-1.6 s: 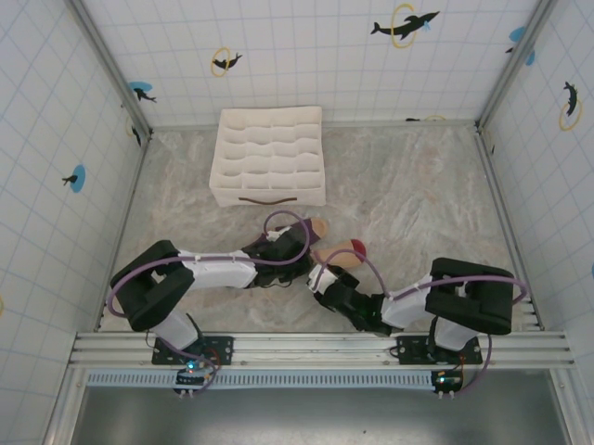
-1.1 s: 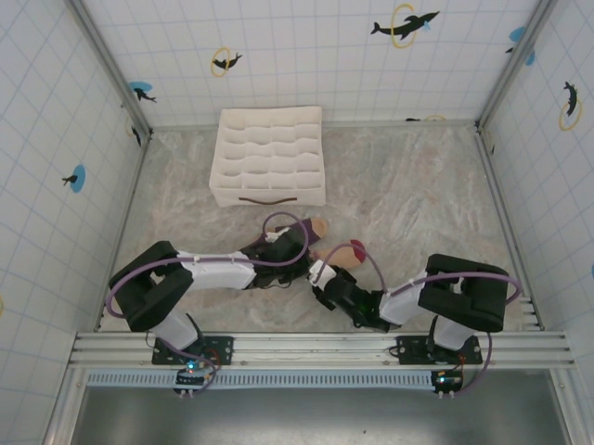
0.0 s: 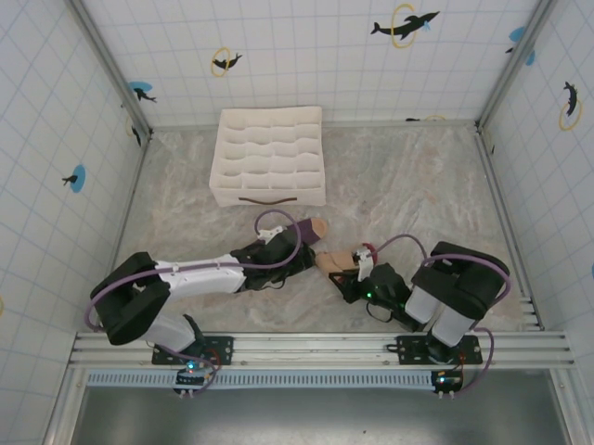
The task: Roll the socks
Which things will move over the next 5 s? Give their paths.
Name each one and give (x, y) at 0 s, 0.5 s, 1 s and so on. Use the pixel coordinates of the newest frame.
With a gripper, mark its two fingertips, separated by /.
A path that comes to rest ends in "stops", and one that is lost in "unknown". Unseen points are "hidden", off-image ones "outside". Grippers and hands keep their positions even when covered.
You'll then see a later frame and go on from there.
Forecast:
robot's left gripper: (288, 265)/(313, 254) (294, 254)/(315, 248) (324, 230)/(343, 234) (336, 243)/(349, 250) (344, 253)/(353, 260) (343, 258)/(343, 259) (326, 256)/(327, 256) (322, 255)/(326, 256) (303, 246)/(325, 249) (304, 257)/(323, 255) (313, 268)/(330, 263)

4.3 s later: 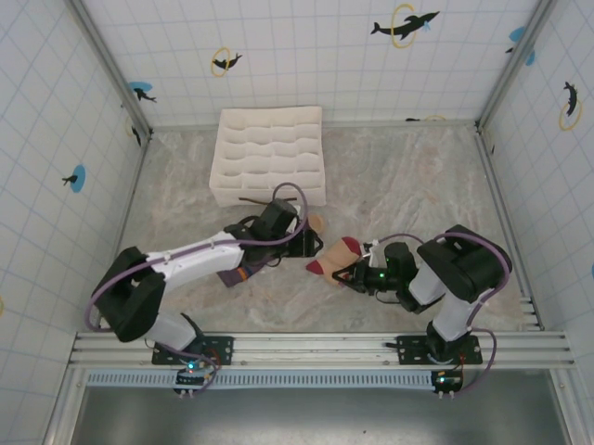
robot's left gripper: (300, 246)/(321, 245) (309, 267)/(327, 263) (315, 270)/(331, 264) (325, 264)/(328, 262) (319, 261)/(322, 260) (315, 263)/(317, 262) (314, 264)/(316, 263) (304, 268)/(318, 264) (300, 260)/(324, 253) (311, 266)/(331, 260) (321, 261)/(339, 256)
robot's right gripper: (335, 276)/(337, 278) (335, 275)/(337, 277) (336, 274)/(337, 276) (338, 271)/(339, 273) (336, 272)/(345, 275) (328, 280)/(346, 268) (322, 281)/(337, 263) (327, 273)/(330, 270) (334, 273)/(338, 271) (338, 270)/(340, 270) (341, 269)/(343, 270)

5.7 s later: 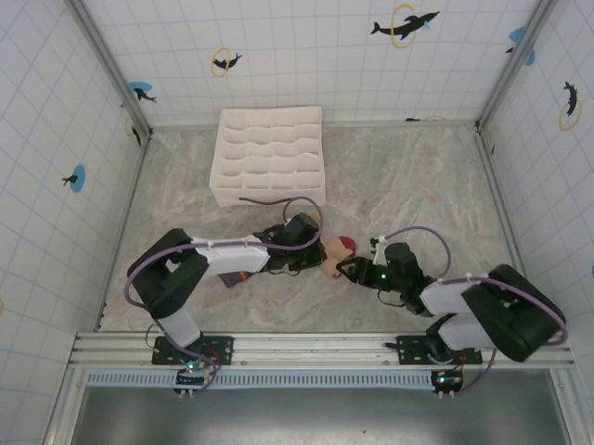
robot's left gripper: (321, 258)/(324, 257) (318, 267)/(321, 266) (317, 272)/(320, 271) (304, 273)/(328, 267) (309, 268)/(328, 263) (316, 266)/(335, 261) (330, 260)/(337, 257) (332, 259)/(332, 259) (325, 265)/(326, 265) (322, 270)/(323, 269) (309, 274)/(329, 268)
robot's right gripper: (338, 266)/(348, 269) (326, 278)/(343, 267) (321, 284)/(334, 270) (332, 273)/(335, 270) (337, 268)/(339, 267) (342, 266)/(343, 266) (343, 264)/(345, 264) (340, 264)/(351, 265) (334, 272)/(352, 263) (324, 280)/(341, 266) (336, 271)/(341, 268)

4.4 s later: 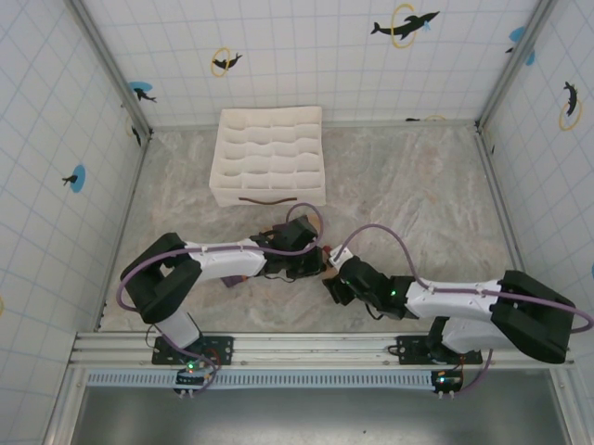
robot's left gripper: (322, 269)/(323, 269) (309, 274)/(328, 268) (312, 272)/(330, 266) (322, 264)/(338, 259) (336, 257)/(337, 257) (330, 260)/(332, 260) (322, 267)/(324, 266) (306, 270)/(325, 265) (314, 265)/(332, 260) (327, 261)/(342, 256) (338, 258)/(350, 254)
robot's right gripper: (324, 280)/(342, 267) (333, 273)/(338, 270) (343, 266)/(346, 265) (344, 266)/(347, 267) (344, 266)/(348, 267) (341, 271)/(357, 267) (329, 276)/(346, 265) (331, 271)/(335, 269) (339, 267)/(342, 266) (345, 266)/(347, 267) (347, 265)/(349, 267)

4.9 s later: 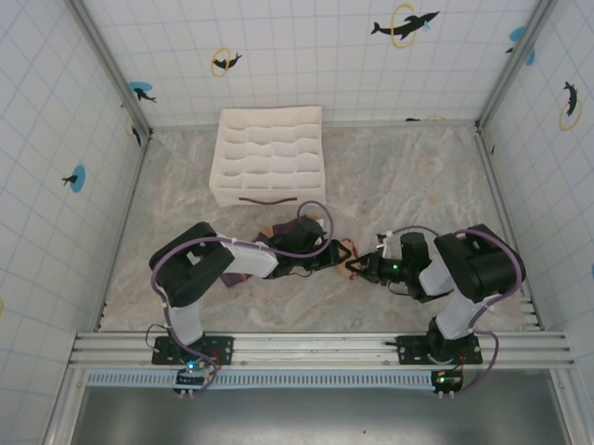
tan sock with red toe and heel: (347, 259) (349, 257) (345, 255) (332, 220) (318, 178) (311, 155) (309, 146) (310, 151) (311, 156) (312, 159) (312, 162)
robot's left gripper: (337, 259)/(350, 255) (344, 256)/(347, 254) (339, 253)/(344, 253) (334, 216)/(339, 218) (313, 166)/(318, 168) (299, 149)/(304, 151) (302, 146)/(307, 148) (306, 142)/(311, 144) (303, 157)/(308, 160) (310, 165)/(314, 168) (307, 165)/(311, 168)
robot's right gripper: (347, 265)/(349, 267) (348, 263)/(350, 265) (349, 253)/(361, 261) (353, 247)/(368, 254) (354, 248)/(369, 256) (352, 225)/(367, 233) (349, 223)/(366, 232) (349, 223)/(363, 232) (326, 186)/(336, 192) (323, 180)/(329, 184) (319, 181)/(320, 182)

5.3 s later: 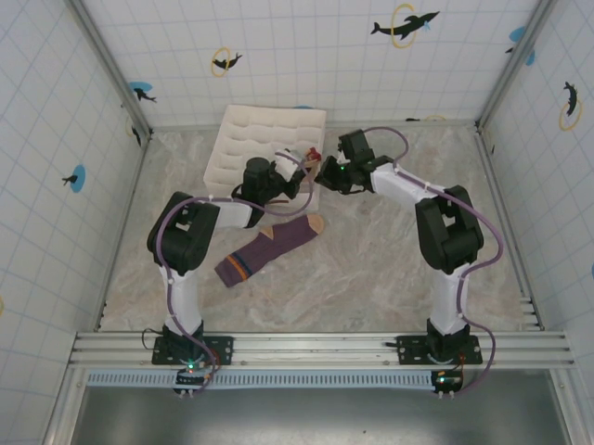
purple sock with striped cuff: (269, 248) (269, 248) (269, 248) (269, 248) (269, 248) (269, 248) (269, 248) (269, 248) (272, 247) (292, 242) (325, 230)
white compartment organizer box: (266, 159) (269, 156) (273, 155) (274, 155) (273, 156) (271, 146) stops
robot's left gripper: (307, 166)/(310, 169) (309, 166)/(312, 170) (310, 167)/(313, 171) (310, 163)/(318, 174) (298, 154)/(315, 173) (296, 136)/(315, 151) (277, 168)/(299, 177) (258, 217)/(283, 220) (259, 253)/(284, 255) (287, 251)/(312, 253) (328, 233)/(353, 232)
robot's right gripper: (317, 179)/(317, 180) (322, 178)/(322, 178) (326, 178)/(326, 178) (328, 177)/(328, 177) (328, 178)/(328, 178) (324, 162)/(324, 162) (307, 145)/(329, 154) (319, 189)/(346, 190) (332, 238)/(361, 235) (351, 256)/(381, 257) (362, 262)/(392, 262)

